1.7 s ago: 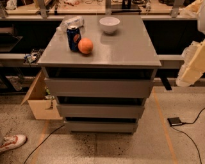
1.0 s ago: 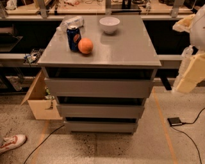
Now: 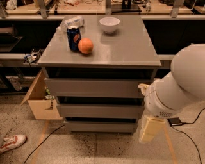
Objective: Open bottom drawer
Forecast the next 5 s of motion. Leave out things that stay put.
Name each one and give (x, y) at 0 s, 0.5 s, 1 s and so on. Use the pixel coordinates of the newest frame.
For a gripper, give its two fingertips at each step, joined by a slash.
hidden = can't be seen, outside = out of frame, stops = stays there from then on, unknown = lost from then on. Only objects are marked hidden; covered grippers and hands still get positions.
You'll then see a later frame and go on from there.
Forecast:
robot gripper with yellow fingers: (139, 86)/(143, 141) (136, 88)/(140, 141) (134, 92)/(137, 142) (125, 103)/(128, 149) (120, 109)/(121, 151) (116, 112)/(117, 151) (112, 115)/(112, 151) (111, 116)/(112, 149) (111, 119)/(114, 152) (110, 121)/(113, 153) (108, 120)/(110, 151)

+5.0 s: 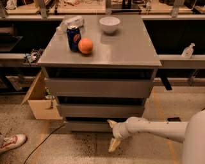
robot gripper with yellow fingers: (108, 120)/(110, 151) (106, 120)/(108, 150) (103, 120)/(105, 148) (102, 120)/(103, 147) (104, 120)/(105, 146) (104, 120)/(105, 145) (103, 119)/(105, 144) (102, 119)/(104, 143) (100, 119)/(101, 139) (99, 120)/(99, 135) (99, 121)/(98, 132)

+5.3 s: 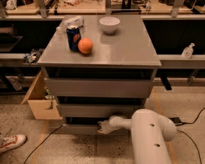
gray drawer: (101, 117) (101, 118) (101, 119) (101, 121) (101, 121) (101, 124) (101, 124) (101, 126) (100, 128) (100, 130) (100, 132)
robot gripper with yellow fingers: (98, 122)/(98, 131) (99, 124)/(99, 131) (100, 124)/(100, 132) (103, 129)/(102, 136) (103, 129)/(102, 136) (103, 132)/(102, 139) (103, 132)/(102, 140) (104, 136)/(103, 143) (104, 138)/(103, 145) (104, 141)/(104, 148) (104, 143)/(104, 150)

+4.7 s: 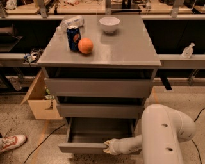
gray drawer: (100, 132) (100, 132) (100, 132) (100, 132) (100, 134) (100, 135) (100, 136) (100, 137) (100, 138) stops
robot gripper with yellow fingers: (104, 143)/(104, 150) (104, 143)/(104, 150) (104, 143)/(103, 151) (104, 144)/(103, 151) (105, 146)/(104, 153) (106, 148)/(106, 155) (109, 149)/(108, 156) (110, 150)/(109, 157) (110, 151)/(109, 158) (110, 152)/(110, 160) (111, 153)/(110, 162)

